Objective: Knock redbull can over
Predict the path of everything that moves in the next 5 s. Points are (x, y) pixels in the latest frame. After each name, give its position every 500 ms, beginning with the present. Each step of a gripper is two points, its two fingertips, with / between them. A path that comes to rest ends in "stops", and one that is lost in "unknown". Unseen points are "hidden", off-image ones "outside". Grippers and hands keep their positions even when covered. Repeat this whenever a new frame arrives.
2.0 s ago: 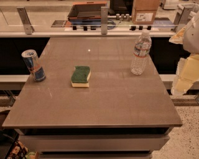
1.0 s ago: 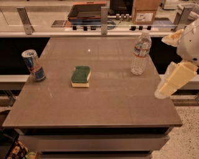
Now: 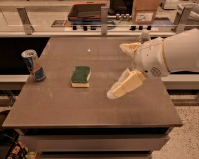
robot gripper with yellow fingers: (109, 96)/(120, 46) (94, 92)/(111, 45) (79, 89)/(102, 45) (67, 85)/(94, 44) (59, 83)/(85, 45) (51, 81)/(76, 45) (42, 79)/(67, 44) (35, 76)/(62, 43) (28, 75)/(56, 44) (21, 75)/(49, 45) (18, 74)/(44, 47)

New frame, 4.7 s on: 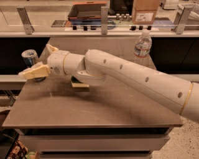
blue and silver Red Bull can: (34, 66) (34, 66) (34, 66) (32, 67) (31, 67) (31, 67) (31, 66) (38, 60) (43, 55) (46, 58) (47, 63)
robot gripper with yellow fingers: (19, 75)/(47, 45) (18, 74)/(43, 48) (16, 73)/(39, 50) (18, 67)/(32, 54) (19, 65)/(30, 55) (19, 64)/(30, 54) (20, 63)/(30, 53) (26, 57)/(36, 48) (31, 52)/(41, 43) (33, 57)/(42, 47) (34, 62)/(43, 52)

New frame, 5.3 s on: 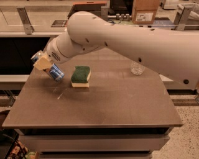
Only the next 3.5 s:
blue and silver Red Bull can: (48, 66) (47, 68) (47, 70) (46, 73) (45, 75) (43, 76) stops
robot gripper with yellow fingers: (34, 66)/(43, 55) (34, 69)/(42, 58) (34, 72)/(40, 61) (34, 78)/(39, 66) (34, 82)/(38, 70) (32, 83)/(37, 71) (33, 83)/(37, 71) (32, 86)/(37, 69)

